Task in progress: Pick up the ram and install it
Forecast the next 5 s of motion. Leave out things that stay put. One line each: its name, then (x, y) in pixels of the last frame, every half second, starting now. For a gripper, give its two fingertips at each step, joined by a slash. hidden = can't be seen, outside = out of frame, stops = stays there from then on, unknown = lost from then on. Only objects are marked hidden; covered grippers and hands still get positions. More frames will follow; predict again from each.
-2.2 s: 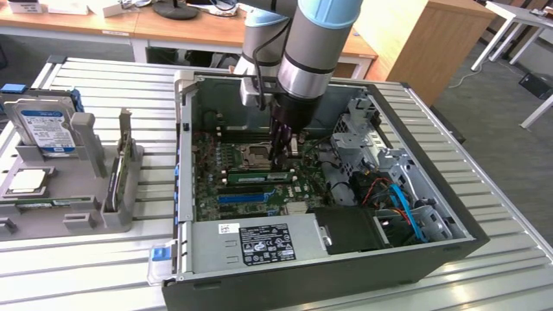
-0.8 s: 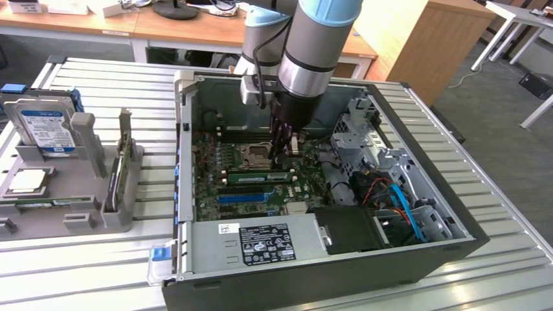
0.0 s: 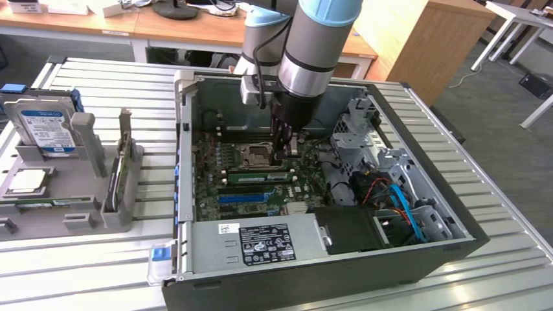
black robot gripper: (275, 166)/(275, 163) (275, 166)/(275, 163) (276, 166)/(276, 163) (279, 166)/(279, 163) (282, 166)/(282, 163) (286, 166)/(286, 163) (291, 166)/(291, 163) (292, 166)/(292, 163) stops

